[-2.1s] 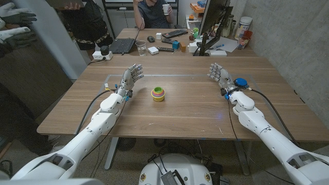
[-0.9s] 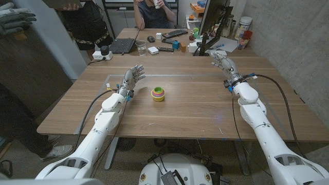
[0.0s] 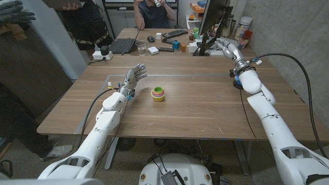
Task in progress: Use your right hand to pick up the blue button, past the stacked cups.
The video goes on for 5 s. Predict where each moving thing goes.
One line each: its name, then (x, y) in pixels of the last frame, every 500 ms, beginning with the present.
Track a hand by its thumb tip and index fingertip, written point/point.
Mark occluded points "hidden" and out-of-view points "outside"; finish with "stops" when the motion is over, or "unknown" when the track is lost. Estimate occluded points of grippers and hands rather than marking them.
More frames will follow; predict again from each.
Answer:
right robot hand: (214, 49)/(215, 42) (213, 48)/(215, 40) (213, 46)/(221, 34) (213, 47)/(231, 32) (223, 48)/(238, 36) (229, 52)/(241, 39) (231, 57)/(241, 44) (233, 62)/(242, 50) (233, 67)/(242, 57) (233, 71)/(243, 61) (233, 75)/(243, 66)

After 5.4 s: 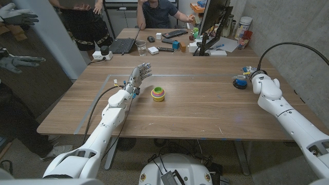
blue button: (240, 83) (240, 83) (240, 83) (240, 84) (239, 85) (239, 84) (238, 79) (237, 74) (237, 68) (237, 62) (236, 56)
right robot hand: (233, 78)/(244, 69) (232, 81)/(243, 72) (230, 83)/(242, 74) (232, 83)/(240, 76) (233, 83)/(238, 76) (232, 82)/(237, 75) (231, 78)/(236, 70) (230, 73)/(235, 64) (229, 67)/(234, 59) (228, 61)/(234, 53) (228, 55)/(234, 48)

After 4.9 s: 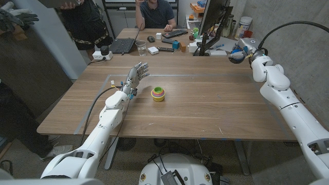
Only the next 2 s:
blue button: (236, 57) (236, 53) (236, 50) stops
right robot hand: (228, 56)/(234, 48) (227, 52)/(234, 44) (227, 49)/(234, 42) stops

